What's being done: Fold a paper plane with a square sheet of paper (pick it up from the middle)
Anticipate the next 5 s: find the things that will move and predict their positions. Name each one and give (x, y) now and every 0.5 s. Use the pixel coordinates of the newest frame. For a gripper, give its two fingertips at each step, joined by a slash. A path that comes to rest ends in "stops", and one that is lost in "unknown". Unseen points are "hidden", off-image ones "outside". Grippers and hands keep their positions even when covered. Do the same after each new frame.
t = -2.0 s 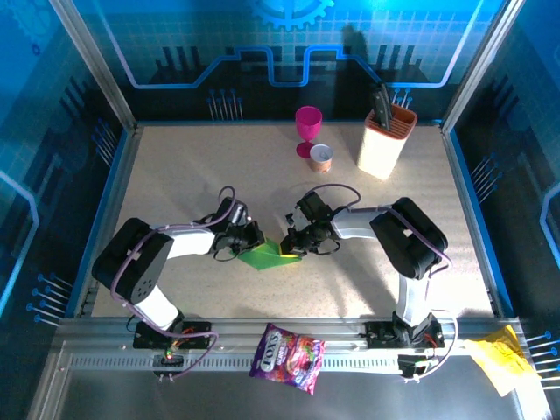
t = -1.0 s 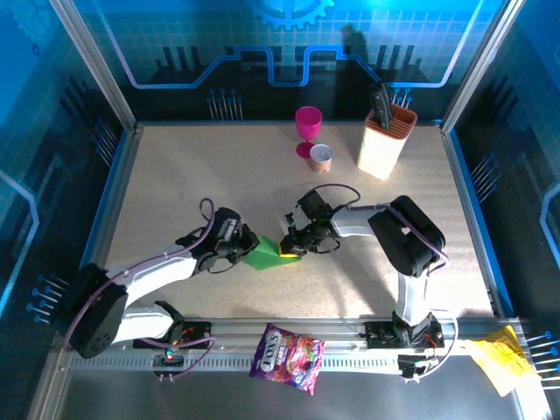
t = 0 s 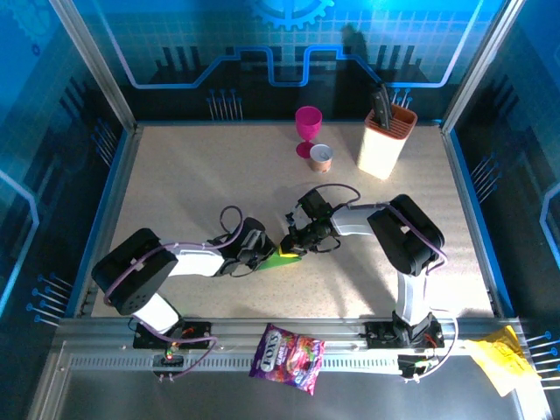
green folded paper: (261, 252) (261, 252) (255, 249) (245, 250) (252, 250) (270, 249) (289, 248) (292, 248) stops
robot's left gripper: (273, 249)/(273, 249) (263, 248)/(263, 248) (237, 244)/(237, 243) (217, 246)/(218, 245) (243, 242)/(243, 242) (270, 240)/(271, 239) (273, 241)/(273, 241) (273, 241)/(273, 241) (273, 241)/(273, 241) (260, 241)/(260, 241) (251, 233)/(251, 233)
robot's right gripper: (284, 259)/(284, 259) (284, 259)/(284, 259) (284, 259)/(284, 259) (284, 258)/(284, 258) (293, 253)/(293, 254) (283, 255)/(283, 255) (291, 253)/(291, 253) (302, 250)/(302, 250) (301, 249)/(301, 249) (303, 250)/(303, 250) (306, 251)/(306, 251)

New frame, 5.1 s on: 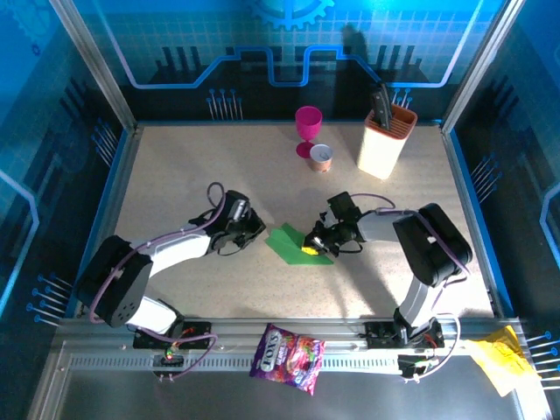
green folded paper: (295, 248) (296, 249) (294, 247) (293, 245) (292, 244) (292, 243) (291, 240) (291, 241) (291, 239) (290, 234) (291, 240)
robot's left gripper: (263, 229)/(263, 228) (288, 236)/(288, 235) (283, 236)/(284, 235) stops
robot's right gripper: (303, 249)/(303, 249) (329, 224)/(330, 224) (330, 253)/(338, 257) (322, 262)/(330, 266) (318, 257)/(325, 260) (320, 259)/(327, 263) (316, 249)/(320, 251) (315, 255)/(321, 259) (316, 250)/(321, 254) (315, 241)/(318, 244) (319, 247)/(323, 252)

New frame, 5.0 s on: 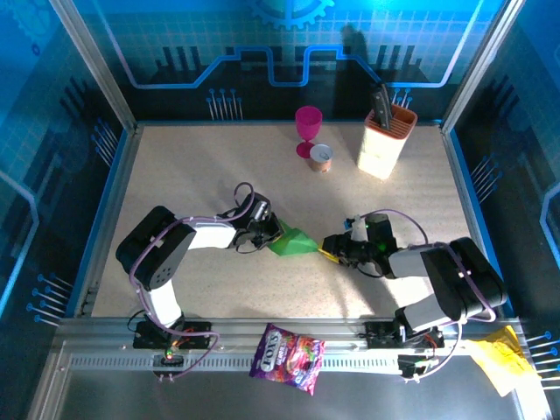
green folded paper: (291, 240) (290, 242) (288, 241) (287, 236) (287, 236) (287, 236) (287, 238) (319, 207) hidden (339, 236) (331, 237)
robot's left gripper: (281, 234)/(281, 234) (281, 234)/(281, 234) (282, 229)/(282, 229) (284, 225)/(285, 225) (285, 226)/(286, 226) (286, 227)/(286, 227) (286, 226)/(286, 226) (256, 193)/(257, 192) (255, 201)/(255, 200) (244, 201)/(244, 201) (281, 209)/(281, 209)
robot's right gripper: (319, 247)/(323, 252) (315, 242)/(317, 246) (317, 232)/(323, 236) (314, 259)/(321, 263) (309, 266)/(317, 269) (302, 252)/(309, 255) (302, 252)/(302, 252) (319, 218)/(319, 218) (366, 229)/(366, 228) (314, 259)/(326, 250) (339, 231)/(355, 233)

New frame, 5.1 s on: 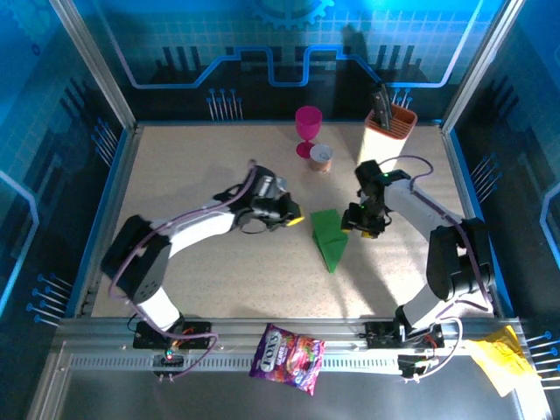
green folded paper: (329, 237) (329, 237) (318, 234) (298, 228) (297, 242) (297, 242) (297, 243) (296, 243) stops
robot's left gripper: (301, 217)/(302, 217) (344, 235)/(344, 235) (328, 252)/(329, 252) (298, 243)/(298, 243) (293, 257)/(294, 257) (298, 238)/(298, 237) (293, 242)/(293, 242) (290, 249)/(290, 248) (290, 249)/(290, 249) (286, 246)/(290, 245) (292, 253)/(302, 256)
robot's right gripper: (346, 231)/(361, 235) (359, 218)/(370, 227) (353, 234)/(363, 242) (327, 239)/(338, 246) (318, 239)/(327, 245) (319, 237)/(329, 244) (314, 246)/(324, 252) (309, 247)/(319, 252) (302, 246)/(309, 249) (307, 251)/(307, 251) (308, 251)/(309, 251)

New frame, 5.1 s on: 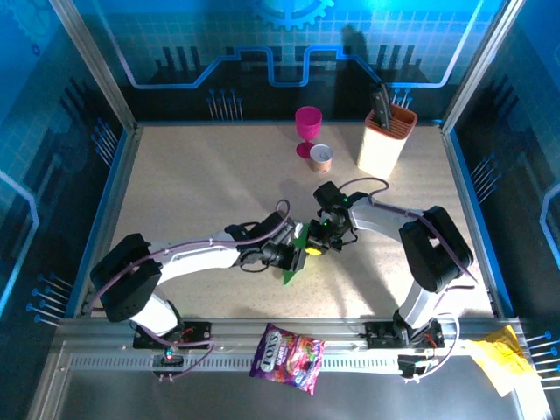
green folded paper: (297, 248) (297, 249) (297, 249) (297, 249) (297, 249) (299, 248) (300, 248) (302, 248) (308, 251) stops
robot's left gripper: (292, 259)/(302, 262) (290, 269)/(302, 275) (287, 270)/(300, 277) (285, 268)/(297, 275) (285, 265)/(298, 272) (290, 266)/(300, 272) (295, 269)/(297, 270) (300, 269)/(301, 269) (300, 279)/(301, 279) (295, 276)/(295, 277) (296, 276)/(297, 276)
robot's right gripper: (309, 252)/(309, 252) (311, 253)/(311, 253) (311, 253)/(311, 253) (310, 253)/(310, 253) (310, 253)/(310, 253) (311, 252)/(311, 252) (311, 252)/(311, 252) (311, 247)/(320, 251) (331, 223)/(338, 226) (311, 233)/(313, 234) (300, 234)/(300, 234)

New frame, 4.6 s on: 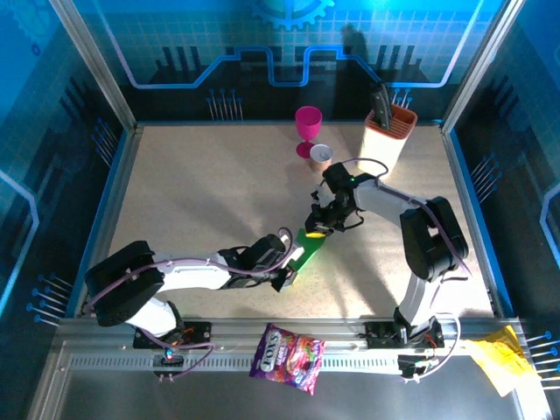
robot's right gripper: (307, 235)/(309, 236) (300, 234)/(300, 234) (305, 244)/(305, 244) (306, 245)/(306, 245) (306, 246)/(306, 246) (306, 246)/(306, 246) (307, 225)/(318, 228) (318, 241)/(333, 245) (310, 257)/(326, 260) (312, 258)/(318, 259) (314, 258)/(315, 258)

